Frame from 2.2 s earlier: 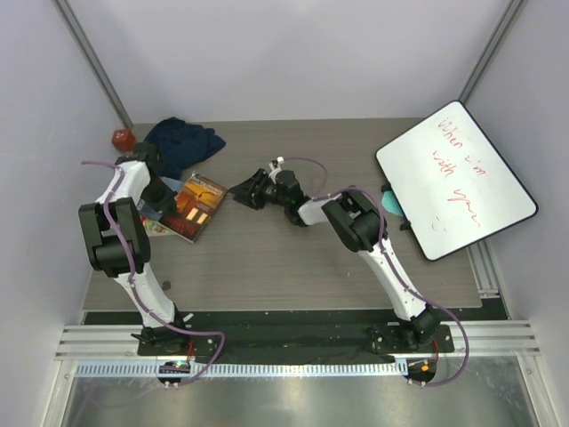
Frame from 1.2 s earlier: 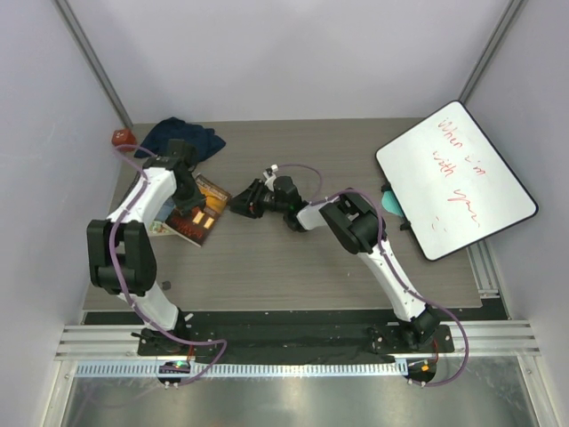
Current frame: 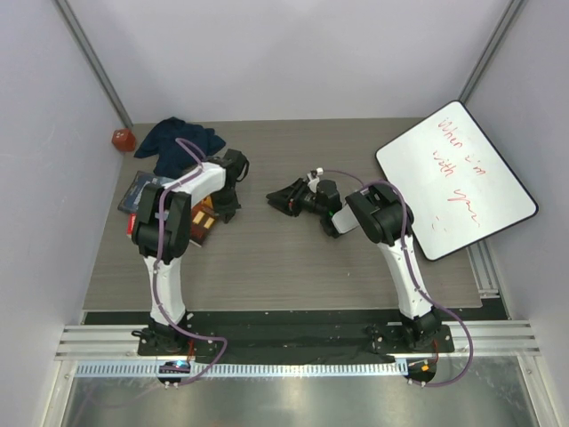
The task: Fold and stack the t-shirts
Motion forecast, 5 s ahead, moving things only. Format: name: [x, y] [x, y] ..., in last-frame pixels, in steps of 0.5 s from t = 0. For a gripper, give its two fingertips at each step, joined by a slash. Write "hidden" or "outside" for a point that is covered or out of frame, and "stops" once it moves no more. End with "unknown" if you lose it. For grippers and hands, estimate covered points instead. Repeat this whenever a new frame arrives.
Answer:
orange and brown book: [197, 210] [191, 209] [181, 204] [175, 199] [176, 198] [173, 198] [165, 200] [158, 201] [153, 203] stops
robot's left gripper: [225, 221]/[225, 221] [217, 220]/[217, 220] [206, 220]/[206, 219] [190, 214]/[190, 214] [177, 213]/[177, 213] [207, 180]/[207, 180] [205, 198]/[205, 198] [187, 202]/[187, 202] [184, 191]/[195, 185] [196, 190]/[207, 184] [213, 187]/[230, 181]
robot's right gripper: [267, 197]/[268, 202] [267, 196]/[267, 201] [268, 194]/[268, 198] [268, 193]/[268, 197] [268, 192]/[268, 196] [268, 194]/[268, 194] [268, 193]/[268, 193] [268, 192]/[268, 192] [253, 198]/[253, 198] [252, 173]/[253, 174] [325, 143]/[333, 144]

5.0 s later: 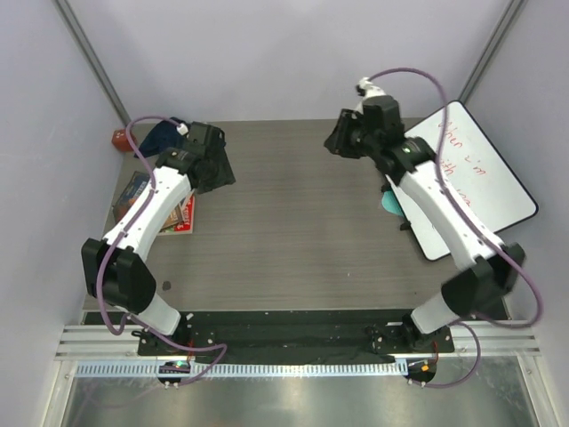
robot's left gripper: [213, 187]/[230, 181] [218, 196]/[234, 190] [221, 197]/[238, 191] [220, 196]/[236, 191] [227, 201]/[243, 196] [230, 201]/[245, 196] [233, 201]/[249, 196] stops
robot's right gripper: [325, 143]/[334, 144] [415, 186]/[438, 196] [399, 201]/[424, 211] [447, 193]/[467, 212] [471, 224]/[492, 251] [470, 224]/[487, 250] [486, 234]/[499, 262] [491, 236]/[499, 263] [477, 223]/[486, 248] [459, 217]/[459, 217] [464, 209]/[473, 229]

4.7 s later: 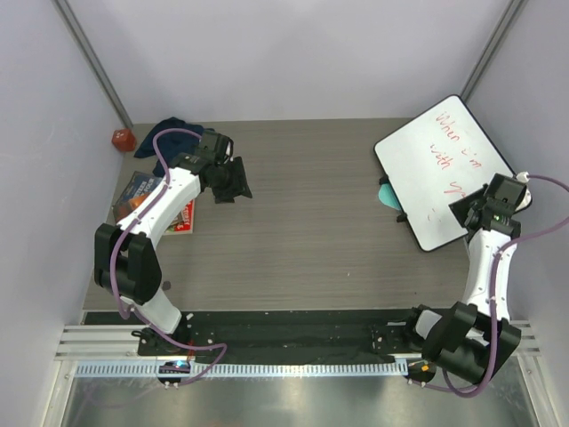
whiteboard with red writing: [450, 173] [450, 173] [450, 173] [450, 172] [445, 163] [436, 147] [435, 146] [432, 143] [428, 140] [427, 140] [428, 145]
robot's right gripper: [453, 206]/[456, 210] [466, 217]/[474, 238] [471, 232]/[478, 255] [458, 213]/[466, 238] [441, 196]/[450, 215] [432, 183]/[432, 183] [429, 184]/[430, 185] [424, 181]/[425, 182] [422, 179]/[423, 180] [422, 180]/[423, 181] [421, 183]/[422, 185]

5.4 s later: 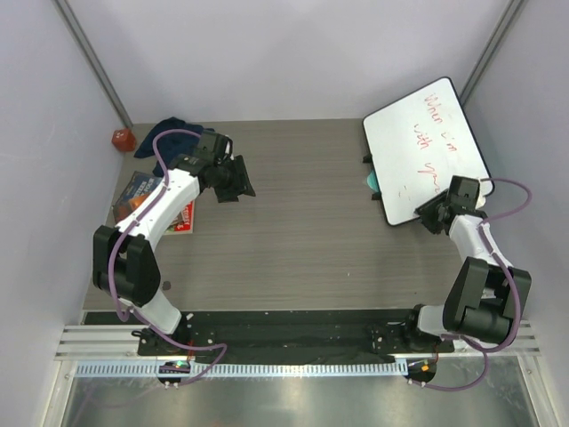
whiteboard with red writing: [427, 152] [427, 153] [427, 155] [428, 156] [428, 156] [425, 144] [425, 143] [422, 142] [413, 140] [402, 146] [402, 146]
robot's right gripper: [417, 212]/[423, 221] [415, 224]/[424, 237] [423, 222]/[435, 237] [432, 213]/[444, 229] [437, 203]/[450, 221] [431, 188]/[433, 191] [432, 187]/[435, 193] [424, 187]/[428, 193] [409, 188]/[414, 194] [359, 208]/[359, 208] [366, 205]/[371, 208]

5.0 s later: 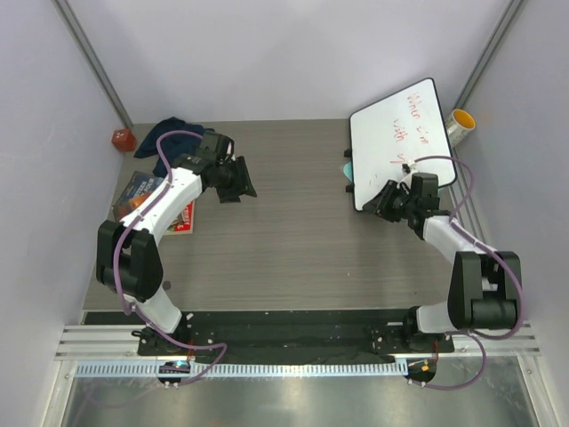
whiteboard with red writing: [402, 146] [402, 146] [402, 146] [400, 145] [399, 145] [400, 143] [400, 137] [401, 137] [401, 139] [393, 137] [384, 135]
robot's right gripper: [365, 207]/[369, 209] [381, 205]/[389, 211] [391, 205]/[401, 213] [392, 199]/[400, 205] [394, 195]/[404, 204] [401, 185]/[411, 195] [398, 171]/[399, 172] [397, 171]/[398, 172] [395, 173]/[395, 173] [382, 171]/[383, 172] [368, 169]/[370, 170]

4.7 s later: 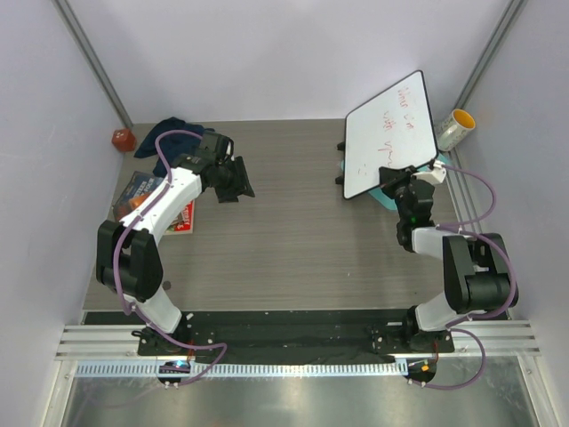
whiteboard with red writing: [390, 136] [381, 135] [363, 134] [326, 133] [323, 133] [330, 135] [329, 134] [324, 133] [320, 134] [314, 138] [307, 141]
robot's right gripper: [378, 171]/[379, 171] [362, 169]/[364, 170] [353, 167]/[357, 169] [316, 163]/[320, 163] [328, 166]/[331, 167] [350, 174]/[353, 175] [351, 173]/[355, 176] [345, 177]/[351, 181] [348, 184]/[360, 189] [351, 187]/[362, 190] [353, 187]/[362, 189]

